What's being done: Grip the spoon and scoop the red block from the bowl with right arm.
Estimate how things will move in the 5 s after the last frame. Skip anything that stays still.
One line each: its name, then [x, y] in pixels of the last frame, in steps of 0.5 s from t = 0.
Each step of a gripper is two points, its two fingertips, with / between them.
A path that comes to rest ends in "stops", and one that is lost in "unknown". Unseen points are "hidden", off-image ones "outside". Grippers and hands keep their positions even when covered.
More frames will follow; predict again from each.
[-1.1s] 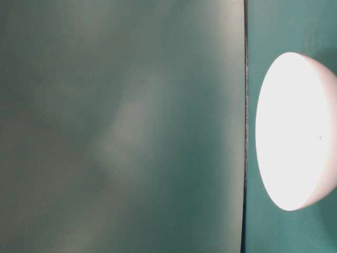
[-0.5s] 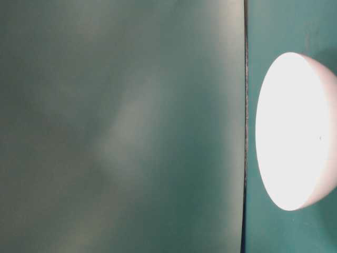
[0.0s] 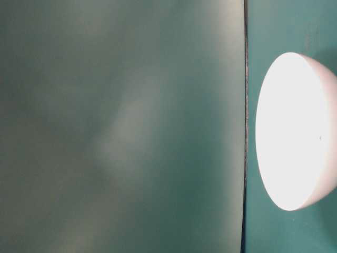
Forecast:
red plastic spoon: hidden hidden hidden hidden [264, 26] [273, 39] [287, 60] [290, 83] [291, 89] [294, 93] [290, 115]
small red block: [323, 145] [323, 145] [323, 145] [323, 145] [323, 145] [323, 145] [323, 145] hidden hidden hidden [305, 169]
robot's right gripper: outside outside outside outside outside [224, 9]/[235, 12] [258, 55]/[260, 52] [264, 64]/[259, 59] [274, 70]/[267, 66] [277, 73]/[269, 71] [265, 111]/[258, 104]

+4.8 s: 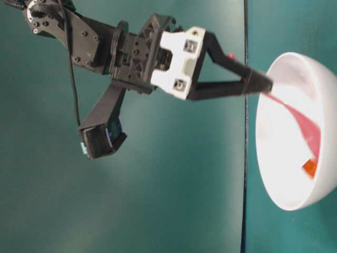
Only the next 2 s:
red plastic spoon: [293, 112] [286, 120] [232, 118] [160, 108] [109, 100]
small red block: [311, 168] [296, 169] [232, 159] [156, 145] [107, 135]
robot's right gripper: [272, 95]/[263, 90] [266, 116]/[259, 108] [243, 70]/[241, 69] [100, 62]/[115, 67] [85, 55]/[102, 60]

